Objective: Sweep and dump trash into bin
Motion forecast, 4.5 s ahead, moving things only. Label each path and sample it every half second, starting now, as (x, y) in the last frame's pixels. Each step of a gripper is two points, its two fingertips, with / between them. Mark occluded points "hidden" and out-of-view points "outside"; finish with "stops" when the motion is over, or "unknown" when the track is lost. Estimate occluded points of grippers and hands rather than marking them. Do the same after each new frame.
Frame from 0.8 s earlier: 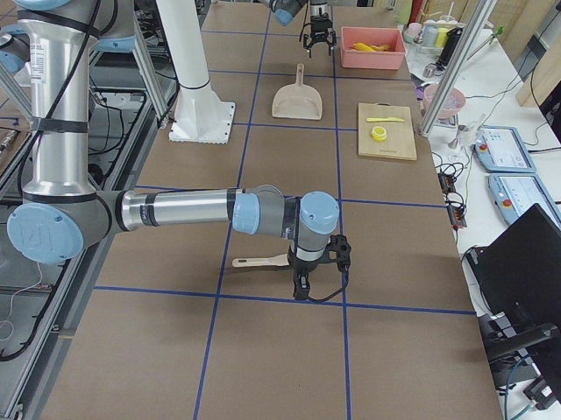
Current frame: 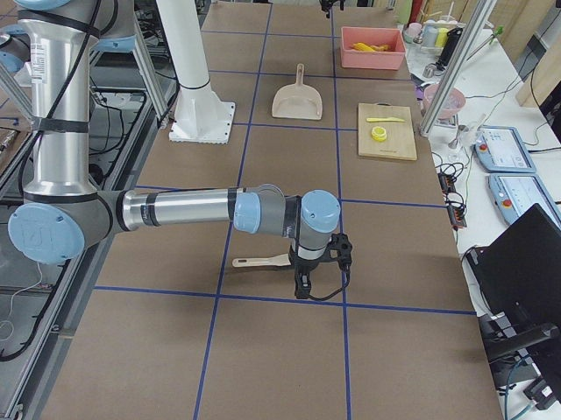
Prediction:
robot's left gripper: (339, 9)/(327, 16) outside outside outside outside stops

